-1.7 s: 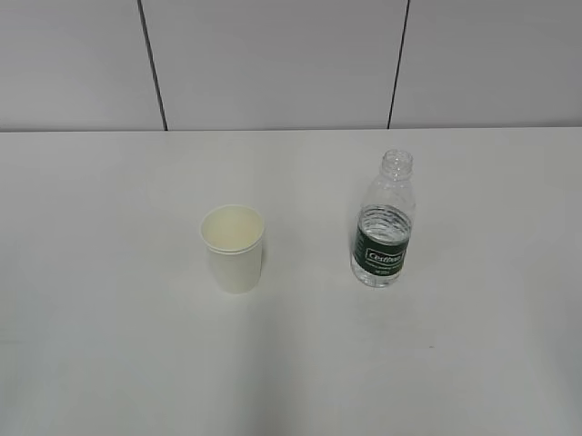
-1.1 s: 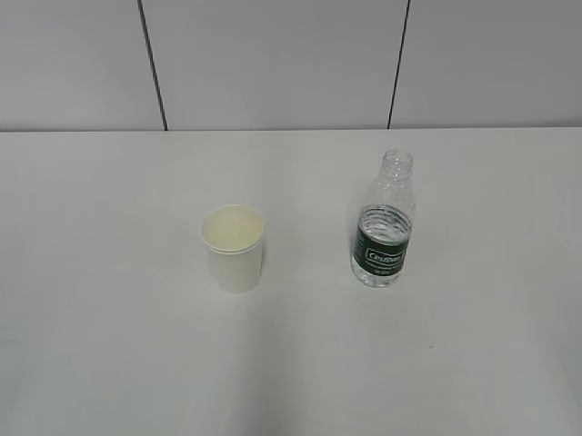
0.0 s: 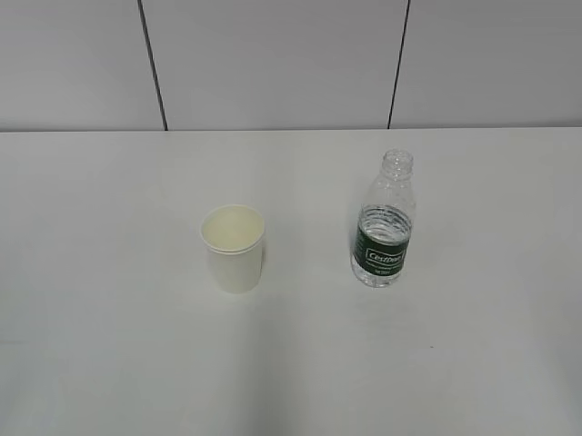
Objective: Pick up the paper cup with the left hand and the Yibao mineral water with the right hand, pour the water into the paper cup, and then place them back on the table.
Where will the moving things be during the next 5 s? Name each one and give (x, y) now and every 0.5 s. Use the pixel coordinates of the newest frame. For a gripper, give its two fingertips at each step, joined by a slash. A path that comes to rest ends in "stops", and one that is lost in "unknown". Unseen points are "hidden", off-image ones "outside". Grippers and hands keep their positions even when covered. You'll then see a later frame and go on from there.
white paper cup: (233, 248) (233, 248) (233, 248) (233, 248) (233, 248) (233, 248) (233, 248) (233, 248) (236, 247) (244, 248) (249, 248)
robot's left gripper: outside outside outside outside/(32, 117) (71, 206)/(120, 222) (131, 270)/(168, 294) (151, 287)/(180, 313) (189, 255)/(213, 282) (215, 243)/(234, 271) (236, 245)/(254, 276) (242, 243)/(261, 272)

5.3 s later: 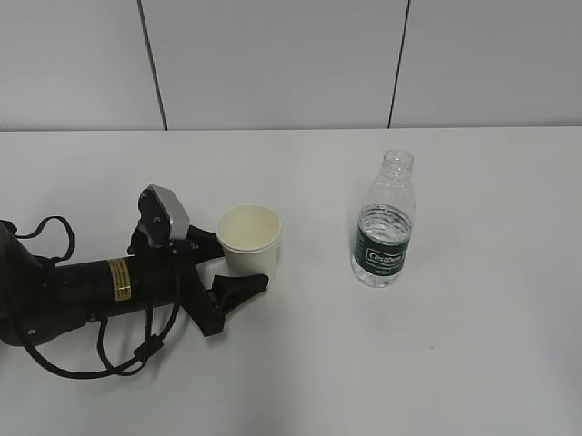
white paper cup: (249, 247) (246, 243) (246, 243) (246, 243) (245, 241) (245, 240) (245, 240) (245, 240) (257, 252) (276, 266) (288, 275)
robot's left gripper: (242, 250)/(260, 279) (240, 248)/(258, 272) (240, 248)/(257, 271) (240, 248)/(257, 271) (238, 246)/(255, 267) (238, 246)/(255, 267) (238, 246)/(255, 267) (238, 246)/(255, 267) (249, 256)/(264, 281) (271, 266)/(284, 295) (277, 284)/(287, 315)
robot's right gripper: outside outside outside outside (546, 138)/outside (431, 226)/(471, 201) (401, 277)/(434, 252) (382, 267)/(411, 243) (358, 258)/(385, 233) (358, 255)/(382, 233) (360, 253)/(381, 233)

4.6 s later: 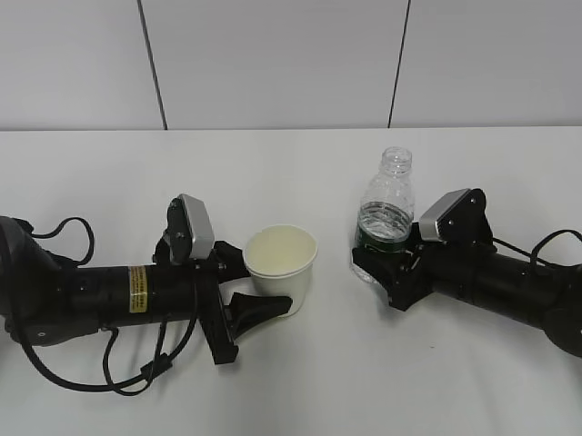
white paper cup: (281, 270) (291, 277) (302, 284) (309, 289) (314, 290) (324, 290) (324, 291) (325, 294) (322, 291) (321, 285) (323, 290)
water bottle with green label: (385, 220) (384, 214) (383, 209) (382, 200) (378, 187) (369, 188) (366, 193) (366, 187) (366, 173) (364, 176) (360, 181)
robot's left gripper: (273, 271)/(284, 300) (279, 289)/(287, 320) (291, 287)/(298, 319) (301, 290)/(308, 323) (309, 295)/(315, 329) (316, 289)/(323, 324) stops
robot's right gripper: (359, 254)/(381, 234) (361, 251)/(382, 230) (360, 241)/(380, 215) (364, 231)/(382, 200) (360, 208)/(379, 176) (354, 211)/(368, 174) (358, 207)/(368, 170) (358, 196)/(367, 159) (358, 178)/(367, 140) stops

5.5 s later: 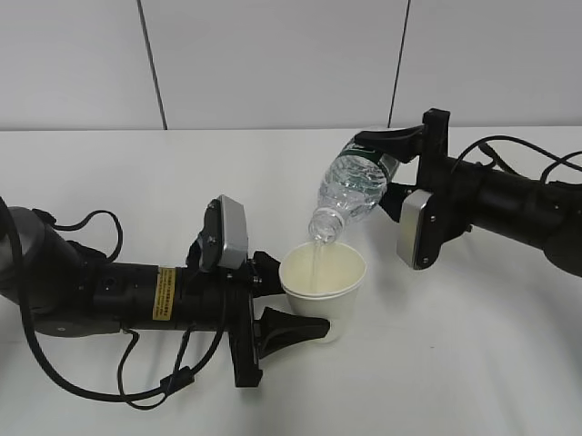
water bottle with green label: (357, 181) (356, 180) (356, 179) (356, 179) (356, 180) (356, 180) (356, 180) (356, 180) (356, 176) (356, 171) (356, 169)
robot's right gripper: (360, 175)/(363, 139) (360, 173)/(363, 137) (360, 170)/(363, 140) (360, 170)/(362, 140) (361, 169)/(363, 140) (362, 168)/(363, 139) (362, 168)/(363, 139) (362, 167)/(363, 139) (362, 166)/(363, 138) (362, 157)/(363, 128) (362, 156)/(363, 128)

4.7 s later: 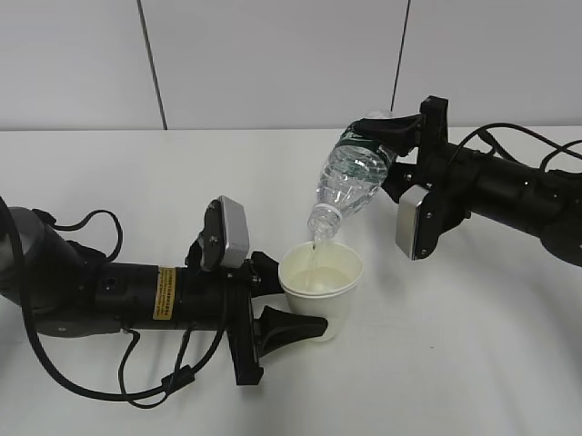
white paper cup: (320, 289) (320, 285) (311, 270) (302, 254) (268, 231) (220, 205) (216, 206) (219, 221) stops
water bottle with green label: (356, 169) (357, 168) (368, 142) (380, 117) (380, 117) (370, 148) (364, 173) (363, 179) (363, 183) (362, 193) (360, 204)
robot's left gripper: (312, 290)/(320, 322) (310, 288)/(320, 319) (309, 281)/(319, 312) (302, 263)/(316, 290) (253, 225)/(268, 245) (211, 210)/(228, 228) (208, 210)/(226, 227) (214, 226)/(233, 245) (211, 226)/(233, 247) (182, 223)/(206, 244) (172, 221)/(197, 241)
robot's right gripper: (362, 157)/(363, 128) (362, 156)/(363, 128) (360, 157)/(365, 126) (360, 150)/(376, 120) (361, 148)/(381, 130) (348, 181)/(366, 165) (343, 212)/(359, 197) (344, 211)/(360, 195) (344, 213)/(360, 197) (344, 226)/(360, 210) (337, 239)/(360, 216)

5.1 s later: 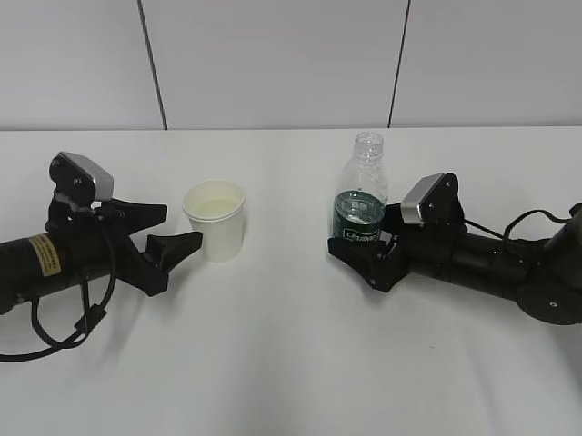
robot's left gripper: (170, 217)/(196, 238) (165, 223)/(190, 244) (155, 216)/(181, 238) (97, 197)/(130, 215) (109, 204)/(138, 217) (116, 206)/(143, 217) (112, 178)/(140, 191) (47, 64)/(78, 80) (13, 30)/(29, 51) outside outside
robot's right gripper: (336, 242)/(359, 216) (351, 246)/(376, 219) (374, 251)/(400, 222) (386, 242)/(414, 216) (408, 238)/(438, 212) (440, 224)/(474, 203) (471, 162)/(509, 148) (527, 86)/(571, 65) (579, 154)/outside outside outside

